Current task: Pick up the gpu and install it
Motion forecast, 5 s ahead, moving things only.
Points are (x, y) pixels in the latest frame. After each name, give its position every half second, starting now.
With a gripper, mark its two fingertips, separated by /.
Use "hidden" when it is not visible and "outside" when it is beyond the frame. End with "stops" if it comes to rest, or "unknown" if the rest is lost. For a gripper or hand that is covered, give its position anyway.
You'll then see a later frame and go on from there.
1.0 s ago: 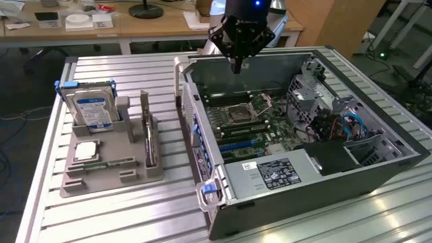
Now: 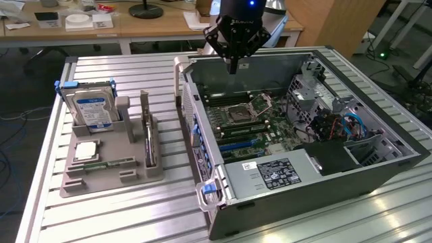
gripper: (231, 71)/(231, 71) (228, 72)/(227, 72) (224, 72)/(223, 72) (220, 73)/(219, 73) (215, 73)/(215, 73) (212, 73)/(211, 73) (208, 74)/(207, 74) (203, 74)/(203, 74) (200, 75)/(199, 75) (196, 75)/(196, 75) (193, 75)/(193, 75)

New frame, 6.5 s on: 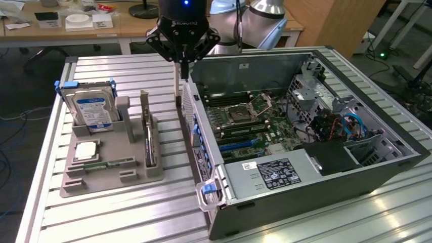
gripper: (184, 76)/(183, 76) (181, 77)/(180, 77) (177, 77)/(177, 77) (173, 78)/(173, 78) (170, 78)/(169, 78) (166, 79)/(165, 79) (161, 79)/(161, 79) (157, 80)/(157, 80) (153, 80)/(153, 80) (150, 81)/(149, 81) (147, 81)/(147, 81)

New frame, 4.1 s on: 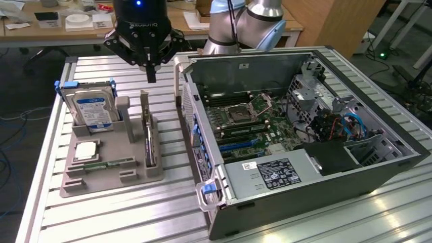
gripper: (152, 80)/(152, 80) (149, 81)/(149, 81) (147, 81)/(147, 81) (145, 81)/(145, 81) (145, 81)/(145, 81) (144, 81)/(144, 81) (142, 81)/(142, 81) (140, 82)/(140, 82) (137, 82)/(137, 82) stops

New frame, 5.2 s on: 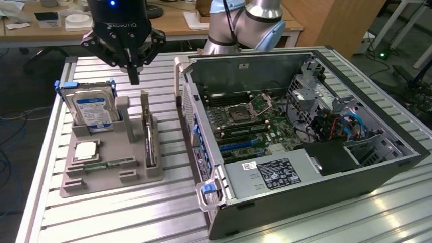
gripper: (135, 82)/(135, 82) (135, 82)/(135, 82) (139, 82)/(130, 82) (145, 81)/(124, 82) (147, 82)/(123, 84) (148, 85)/(123, 87) (149, 89)/(125, 91) (150, 93)/(126, 96) (150, 97)/(127, 100) (150, 101)/(127, 104) (151, 105)/(128, 109)

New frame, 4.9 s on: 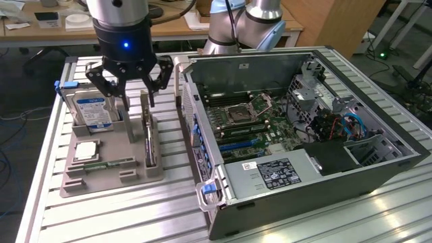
gripper: (151, 105)/(128, 108) (151, 108)/(129, 112) (152, 112)/(129, 115) (152, 115)/(130, 118) (153, 118)/(131, 121) (153, 120)/(132, 124) (154, 123)/(132, 126) (154, 124)/(133, 127) (154, 126)/(134, 129) (155, 128)/(134, 132) (155, 131)/(135, 134)

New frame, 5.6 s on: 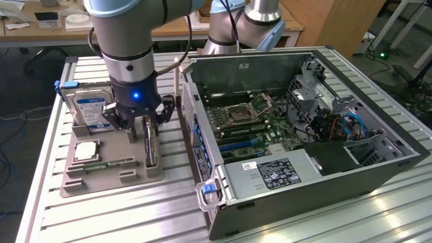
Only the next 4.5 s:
gripper: (156, 134)/(136, 137) (157, 135)/(137, 138) (157, 137)/(138, 141) (158, 140)/(139, 143) (158, 141)/(139, 144) (158, 141)/(139, 144) (158, 140)/(139, 143) (158, 141)/(139, 144) stops

